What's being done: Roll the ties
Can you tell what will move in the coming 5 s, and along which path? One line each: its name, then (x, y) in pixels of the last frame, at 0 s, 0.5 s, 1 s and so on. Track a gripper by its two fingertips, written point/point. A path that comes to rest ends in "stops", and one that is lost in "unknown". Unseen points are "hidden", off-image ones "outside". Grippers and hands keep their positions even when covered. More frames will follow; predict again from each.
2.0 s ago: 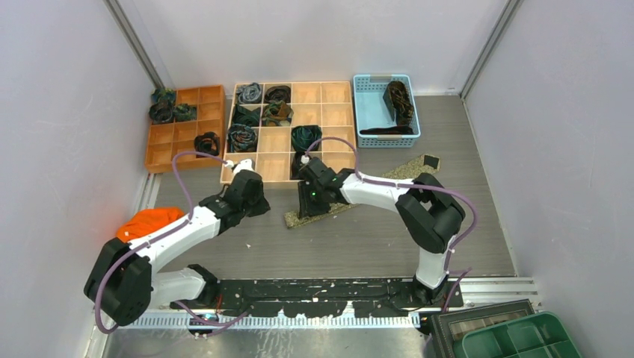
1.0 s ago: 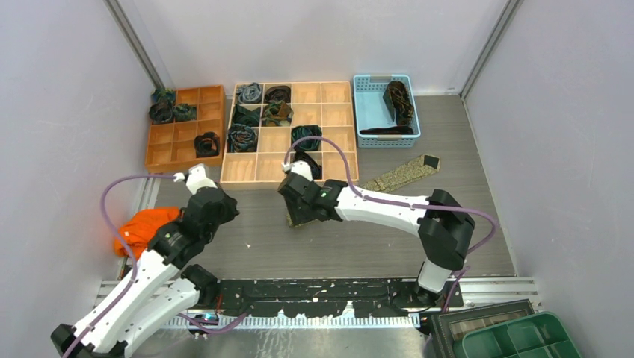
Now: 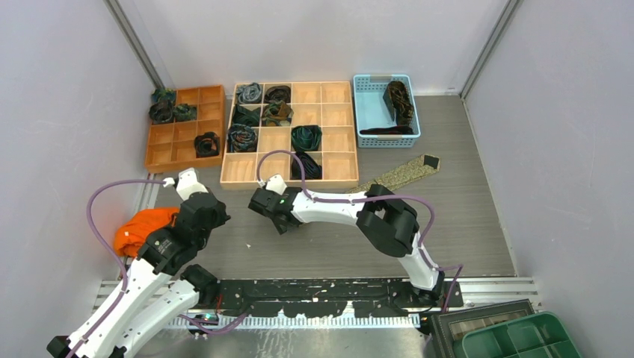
olive patterned tie: (367, 191) (364, 193) (352, 199) (345, 203) stops
robot's left gripper: (223, 204)/(223, 204) (222, 204)/(222, 204) (220, 197)/(220, 197) (233, 194)/(233, 194) (251, 192)/(251, 192) (262, 196)/(262, 196) (265, 198)/(265, 198) (276, 203)/(276, 203) (289, 206)/(289, 206) (291, 210)/(291, 210) (286, 205)/(286, 205)
robot's right gripper: (289, 224)/(303, 216) (294, 217)/(299, 215) (267, 229)/(271, 228) (275, 221)/(278, 222) (285, 224)/(287, 226) (293, 222)/(298, 224) (298, 215)/(306, 217) (302, 219)/(312, 219) (307, 234)/(307, 234) stops

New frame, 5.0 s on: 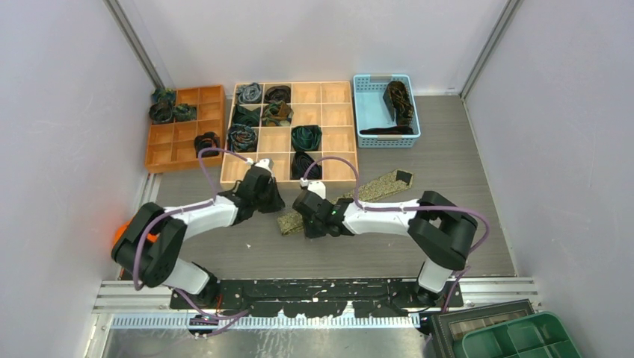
olive patterned tie: (345, 203) (345, 203) (345, 203) (347, 203) (349, 203) (341, 205) (332, 208) stops
robot's left gripper: (283, 203)/(283, 203) (231, 176)/(231, 176) (200, 194)/(200, 194) (200, 197)/(200, 197) (201, 198)/(201, 198) (203, 193)/(203, 193) (216, 182)/(216, 182) (233, 174)/(233, 174) (247, 178)/(247, 178) (258, 187)/(258, 187) (269, 191)/(269, 191)
robot's right gripper: (306, 232)/(307, 232) (287, 222)/(315, 211) (273, 233)/(292, 217) (279, 233)/(297, 219) (288, 226)/(298, 219) (278, 222)/(283, 220) (273, 220)/(277, 221) (286, 216)/(290, 217) (294, 216)/(305, 218) (301, 210)/(311, 210) (306, 214)/(317, 213)

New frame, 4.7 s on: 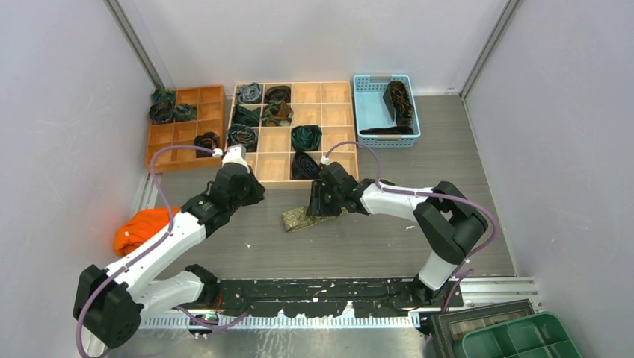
olive patterned tie: (333, 206) (333, 206) (335, 206) (336, 206) (336, 206) (336, 206) (336, 206) (336, 206) (336, 207) (325, 210) (318, 212)
robot's left gripper: (262, 188)/(262, 188) (277, 195)/(277, 195) (291, 199)/(291, 199) (291, 204)/(291, 204) (272, 189)/(272, 189) (218, 176)/(218, 176) (209, 189)/(209, 189) (208, 189)/(208, 189) (209, 189)/(209, 189) (219, 183)/(219, 183) (237, 177)/(237, 177)
robot's right gripper: (307, 214)/(318, 214) (303, 209)/(311, 208) (308, 235)/(308, 235) (303, 228)/(303, 228) (294, 229)/(314, 221) (283, 221)/(300, 213) (279, 228)/(297, 215) (286, 226)/(302, 215) (292, 222)/(297, 218) (267, 223)/(272, 221) (277, 221)/(281, 221)

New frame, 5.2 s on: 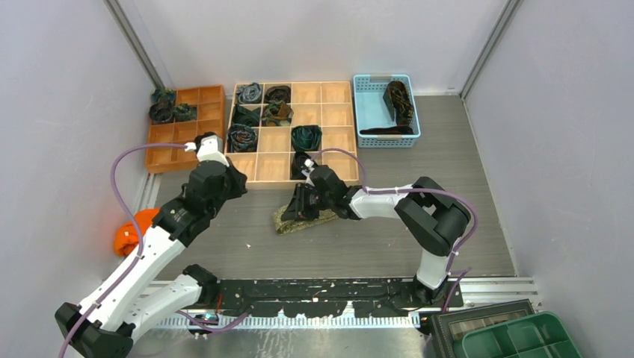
robot's left gripper: (244, 175)/(244, 175) (254, 176)/(254, 176) (266, 186)/(266, 186) (280, 191)/(280, 191) (291, 199)/(291, 199) (296, 204)/(296, 204) (297, 206)/(297, 206) (264, 175)/(264, 175) (203, 183)/(203, 183) (202, 193)/(202, 193) (208, 195)/(208, 195)
robot's right gripper: (282, 219)/(287, 220) (292, 217)/(298, 219) (297, 216)/(309, 219) (302, 214)/(315, 215) (310, 227)/(310, 227) (310, 238)/(310, 238) (303, 230)/(303, 230) (297, 226)/(323, 217) (274, 223)/(296, 208) (278, 235)/(297, 217) (289, 228)/(300, 217)

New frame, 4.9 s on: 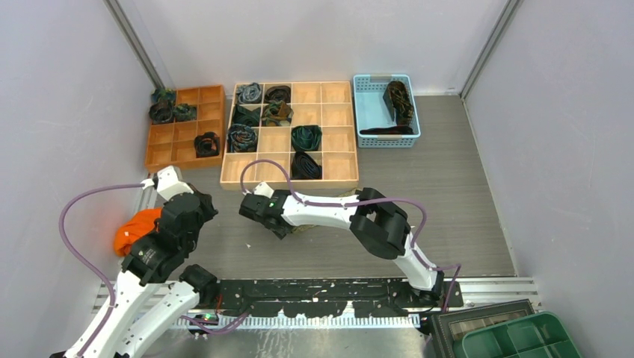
olive patterned tie: (318, 213) (312, 217) (302, 220) (303, 221) (306, 220) (308, 219) (309, 219) (306, 219) hidden (303, 219) (298, 219)
robot's left gripper: (208, 195)/(208, 195) (211, 192)/(211, 192) (224, 186)/(224, 186) (239, 181)/(239, 181) (253, 181)/(253, 181) (264, 192)/(264, 192) (253, 189)/(253, 189) (209, 192)/(209, 192) (203, 196)/(203, 196) (203, 195)/(203, 195) (217, 181)/(217, 181)
robot's right gripper: (289, 228)/(300, 217) (286, 226)/(292, 222) (275, 227)/(280, 226) (287, 225)/(292, 226) (295, 222)/(307, 222) (306, 218)/(320, 217) (310, 214)/(323, 212) (274, 220)/(291, 210) (288, 229)/(302, 215) (294, 225)/(300, 219) (278, 217)/(286, 215)

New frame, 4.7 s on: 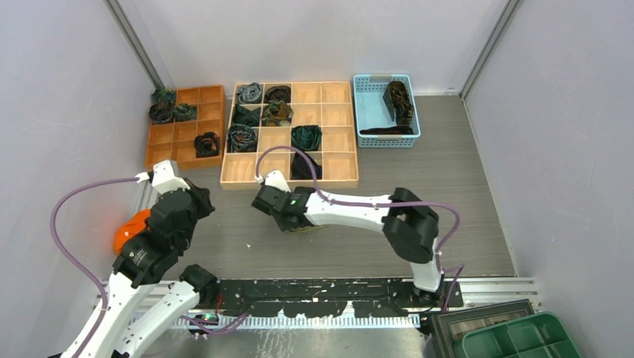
robot's left gripper: (207, 189)/(207, 189) (227, 178)/(227, 178) (239, 173)/(239, 173) (257, 171)/(257, 171) (276, 180)/(276, 180) (294, 187)/(294, 187) (296, 192)/(296, 192) (302, 182)/(302, 182) (298, 194)/(298, 194) (295, 208)/(295, 208) (281, 214)/(281, 214)
robot's right gripper: (286, 221)/(293, 216) (284, 222)/(291, 221) (289, 218)/(294, 219) (298, 215)/(306, 218) (304, 216)/(316, 219) (314, 218)/(328, 219) (311, 211)/(332, 212) (334, 224)/(341, 225) (332, 243)/(334, 243) (320, 224)/(322, 224) (321, 213)/(334, 214)

